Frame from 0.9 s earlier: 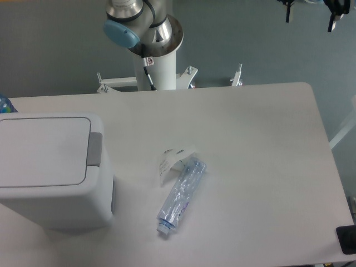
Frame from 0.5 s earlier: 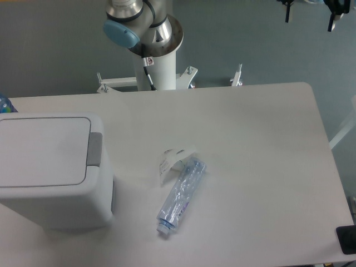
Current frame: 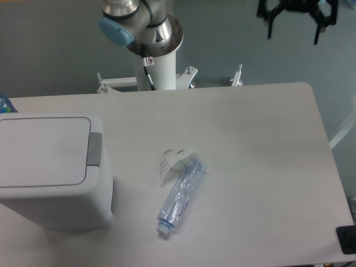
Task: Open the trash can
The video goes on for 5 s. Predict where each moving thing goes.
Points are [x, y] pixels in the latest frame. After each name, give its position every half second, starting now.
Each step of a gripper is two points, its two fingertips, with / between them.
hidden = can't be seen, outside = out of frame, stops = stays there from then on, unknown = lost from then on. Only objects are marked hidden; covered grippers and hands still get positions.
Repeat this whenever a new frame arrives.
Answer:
white trash can lid: [43, 151] [43, 151] [43, 151] [43, 151] [43, 151] [43, 151] [43, 151] [43, 151] [43, 151] [2, 120] hidden
gripper: [309, 42]/[266, 38] [264, 87]/[220, 89] [211, 115]/[169, 117] [181, 141]/[140, 142] [163, 146]/[121, 147] [152, 147]/[111, 147] [148, 147]/[106, 148] [145, 151]/[104, 151] [144, 152]/[103, 151] [144, 153]/[104, 153] [175, 147]/[128, 146]

